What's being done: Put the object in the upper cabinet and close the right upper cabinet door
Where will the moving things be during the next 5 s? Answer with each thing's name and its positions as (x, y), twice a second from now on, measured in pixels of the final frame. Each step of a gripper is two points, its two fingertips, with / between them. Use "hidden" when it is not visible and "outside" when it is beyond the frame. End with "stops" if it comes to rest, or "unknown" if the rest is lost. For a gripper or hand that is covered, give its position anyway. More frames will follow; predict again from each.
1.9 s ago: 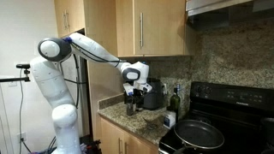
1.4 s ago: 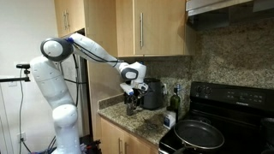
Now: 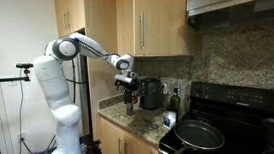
gripper: (127, 93)/(118, 91) (129, 87)/(121, 86) (133, 96)/(126, 95) (133, 96)/(125, 95) (133, 99)/(125, 97) (132, 100)/(125, 98) (131, 100)/(125, 99) (131, 100)/(127, 100) (131, 101)/(127, 101) (132, 100)/(125, 99) (133, 98)/(125, 98)

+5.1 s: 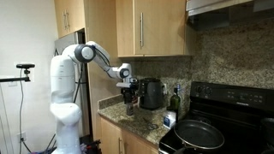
gripper: (132, 99)/(125, 98) (132, 98)/(124, 97) (133, 96)/(126, 96) (132, 94)/(125, 93) (131, 103)/(124, 101) (131, 104)/(126, 103) (132, 104)/(128, 103) (132, 93)/(132, 93) (133, 91)/(129, 91) (135, 95)/(129, 94) (136, 100)/(130, 99)

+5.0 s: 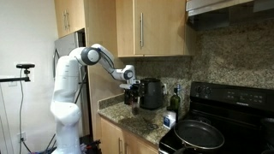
clear spice jar: (135, 107) (135, 107) (135, 107) (136, 100) (135, 85) (132, 74) (130, 59) (129, 51) hidden hidden hidden
gripper: (136, 100)/(130, 99) (138, 102)/(132, 100) (137, 102)/(133, 101) (138, 94)/(134, 94) (135, 75)/(131, 76) (133, 68)/(129, 69) (128, 46)/(125, 47) (131, 40)/(129, 40) (140, 34)/(139, 33) (143, 32)/(142, 29) (149, 33)/(149, 29)

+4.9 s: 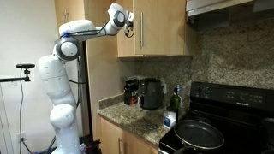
gripper: (149, 33)/(148, 29) (149, 33)/(149, 30) (149, 31)/(149, 27) (152, 37)/(152, 34) (151, 42)/(151, 38) (146, 49)/(147, 45) (150, 53)/(151, 49) (146, 46)/(146, 43) (141, 43)/(141, 39) (136, 45)/(136, 41) (141, 47)/(142, 43)

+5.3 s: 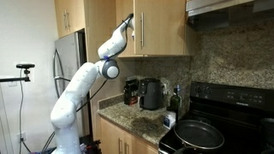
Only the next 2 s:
gripper: (141, 47)/(142, 43) (141, 47)/(142, 43) (148, 44)/(149, 40) (148, 48)/(149, 44) (148, 49)/(149, 45)

